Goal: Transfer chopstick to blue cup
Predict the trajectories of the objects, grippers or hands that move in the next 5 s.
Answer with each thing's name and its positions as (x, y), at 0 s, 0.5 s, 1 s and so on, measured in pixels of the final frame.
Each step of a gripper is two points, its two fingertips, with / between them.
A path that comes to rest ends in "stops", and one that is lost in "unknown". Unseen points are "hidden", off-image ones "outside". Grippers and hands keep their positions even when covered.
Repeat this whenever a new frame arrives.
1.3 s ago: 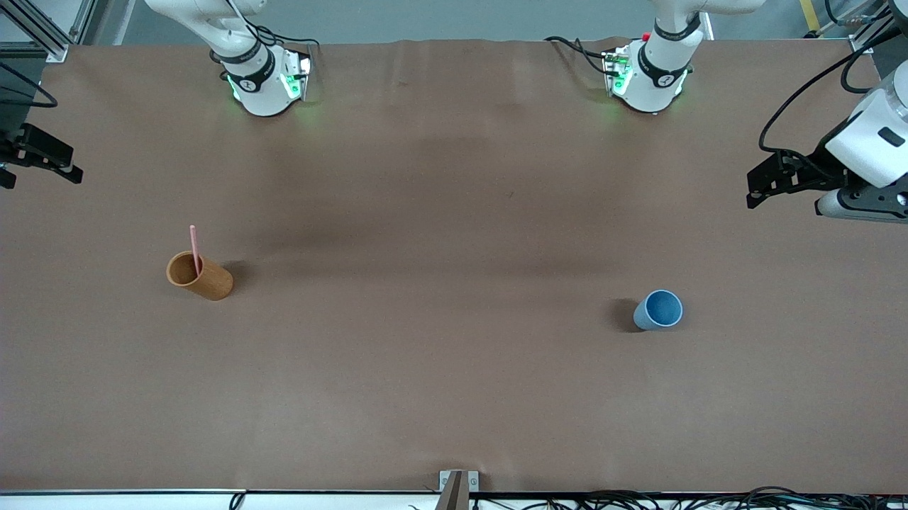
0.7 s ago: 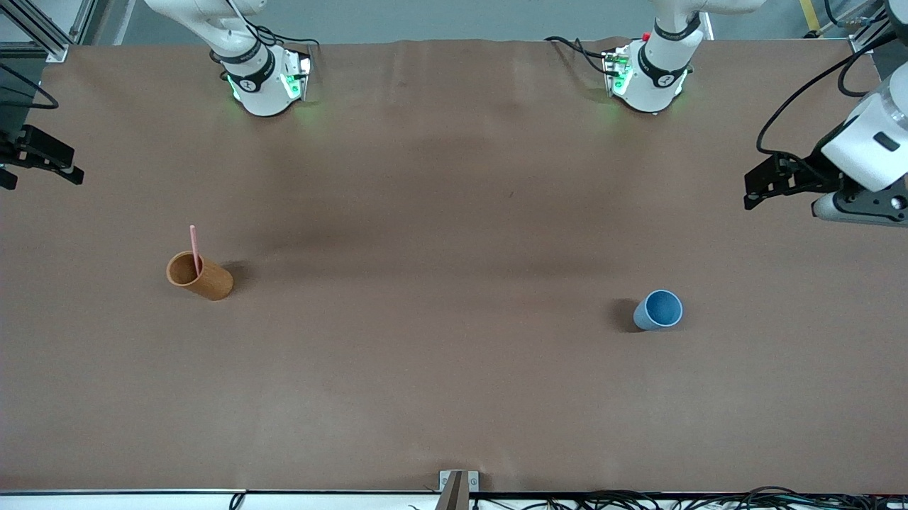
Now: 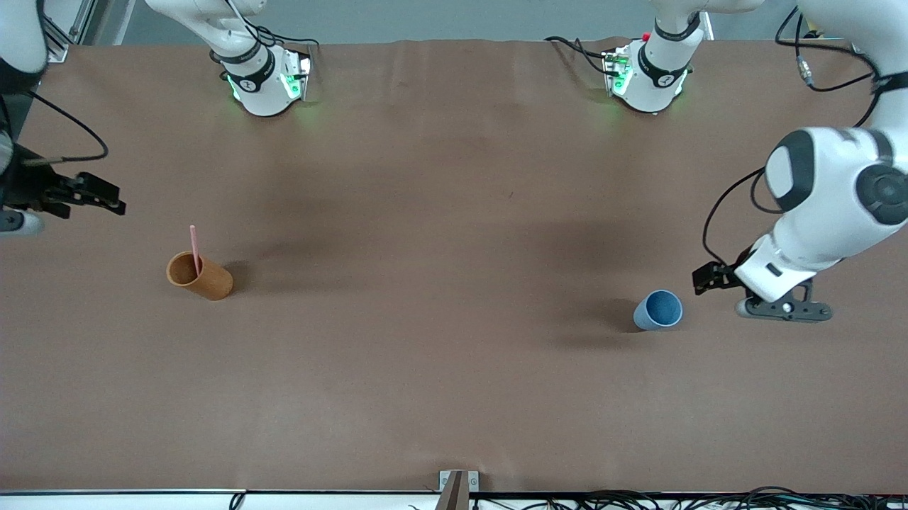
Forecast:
pink chopstick: (197, 258) (197, 258) (197, 258) (197, 258) (197, 258) (197, 258) (196, 259) (196, 260) (192, 246) (202, 222) (337, 203)
blue cup: (658, 310) (658, 310) (658, 310) (648, 314) (572, 295) (528, 280) (511, 270) (494, 261) stops
robot's left gripper: (699, 290)/(745, 294) (667, 313)/(708, 316) (654, 320)/(684, 323) (666, 324)/(668, 324) (591, 302)/(594, 302) (509, 260)/(511, 260) (503, 260)/(505, 260) (494, 263)/(507, 260) (572, 276)/(616, 271) (694, 240)/(748, 246) (728, 206)/(788, 214)
robot's right gripper: (70, 211)/(122, 208) (129, 228)/(172, 226) (166, 232)/(197, 230) (181, 233)/(202, 231) (186, 234)/(196, 233) (186, 231)/(198, 230) (188, 229)/(197, 228) (184, 231)/(189, 230) (146, 209)/(151, 209) (175, 183)/(181, 184) (318, 153)/(323, 154)

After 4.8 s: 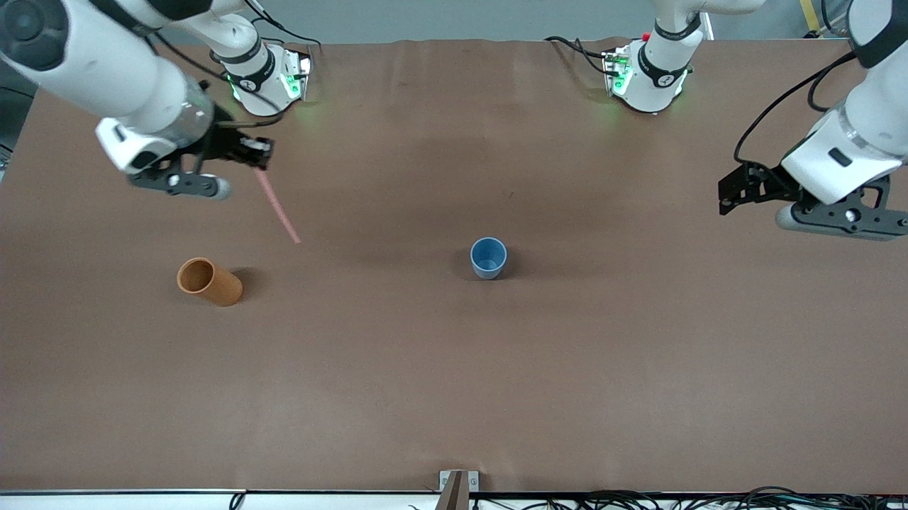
pink chopstick: (278, 204) (417, 202) (484, 203) (490, 207) (495, 213) (492, 222) (490, 230) stops
robot's left gripper: (724, 210)/(783, 218) (729, 207)/(789, 215) (732, 207)/(792, 215) stops
robot's right gripper: (264, 162)/(269, 162) (410, 157)/(415, 158) (486, 161)/(491, 163) (492, 167)/(496, 169) (498, 174)/(503, 176) (490, 178)/(502, 183) (425, 182)/(450, 191) (254, 189)/(301, 203) (147, 204)/(195, 210) (76, 193)/(130, 195) outside/(67, 140)

